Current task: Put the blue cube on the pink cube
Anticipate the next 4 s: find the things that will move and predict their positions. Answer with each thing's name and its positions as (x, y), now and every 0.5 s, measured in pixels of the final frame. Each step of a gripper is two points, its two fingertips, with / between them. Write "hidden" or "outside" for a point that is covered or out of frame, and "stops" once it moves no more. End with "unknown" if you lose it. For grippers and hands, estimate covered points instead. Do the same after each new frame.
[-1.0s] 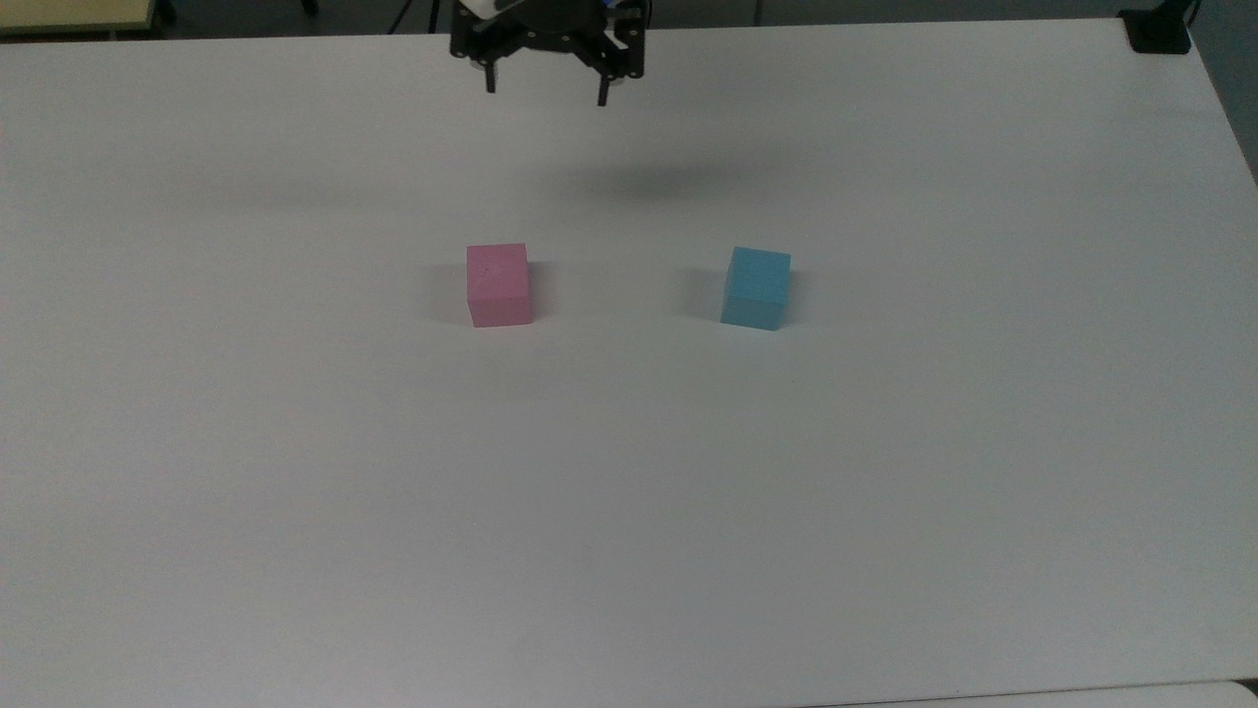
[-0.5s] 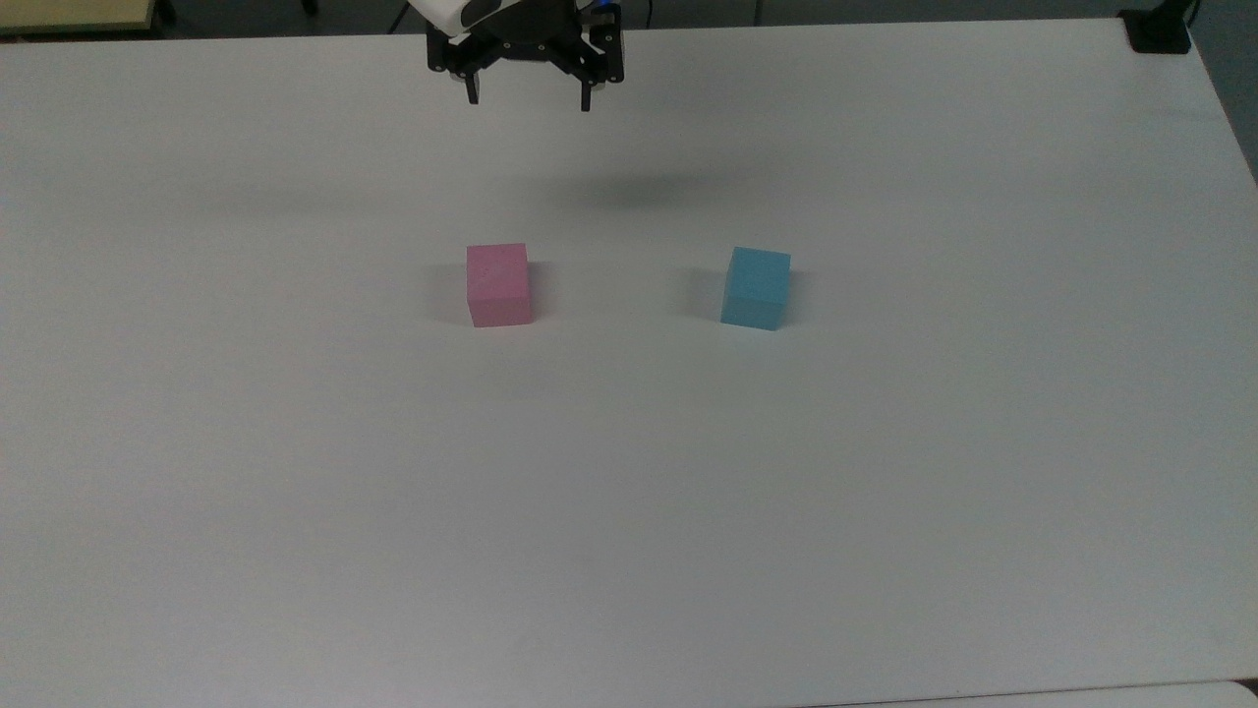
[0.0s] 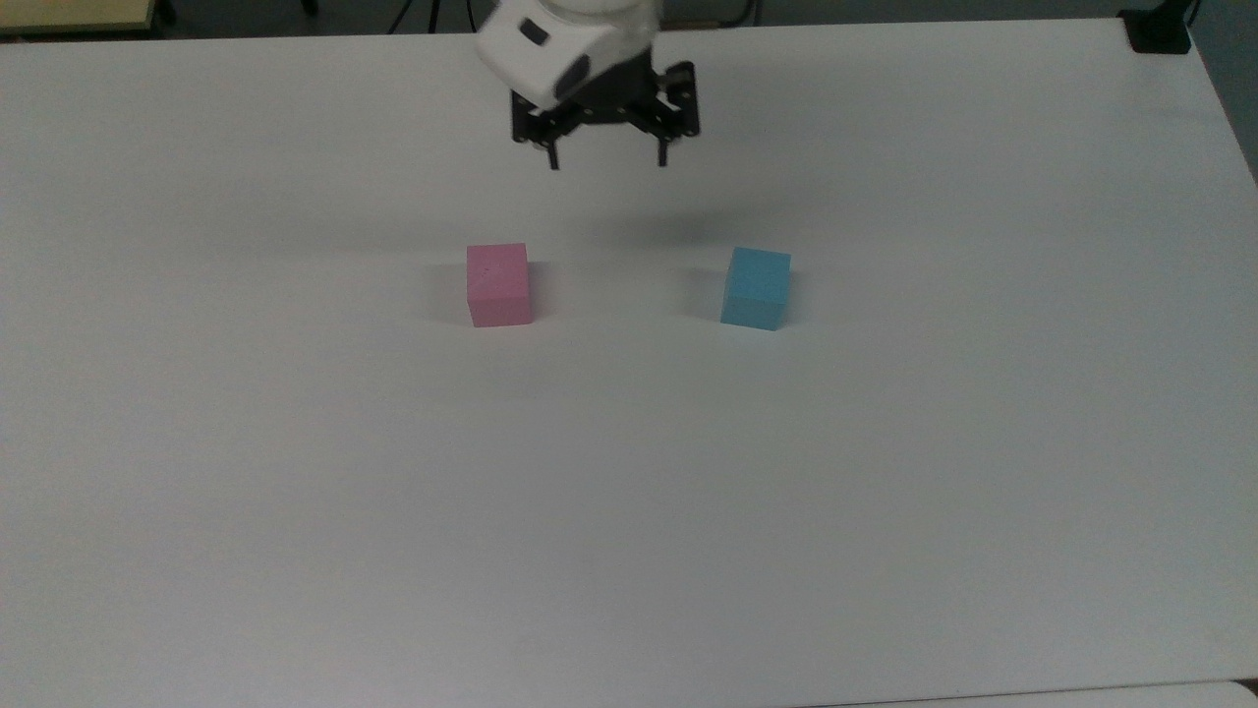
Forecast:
blue cube: (757, 287) (757, 287) (757, 287) (749, 280) (509, 206) (474, 250) (487, 259) stops
black robot gripper: (554, 167)/(662, 165) (739, 249)/(833, 245) (721, 282)/(803, 285) (716, 285)/(783, 280) (473, 206)/(546, 211) (439, 252)/(507, 258) (448, 264)/(522, 269) (437, 217)/(534, 222) (430, 138)/(546, 144)

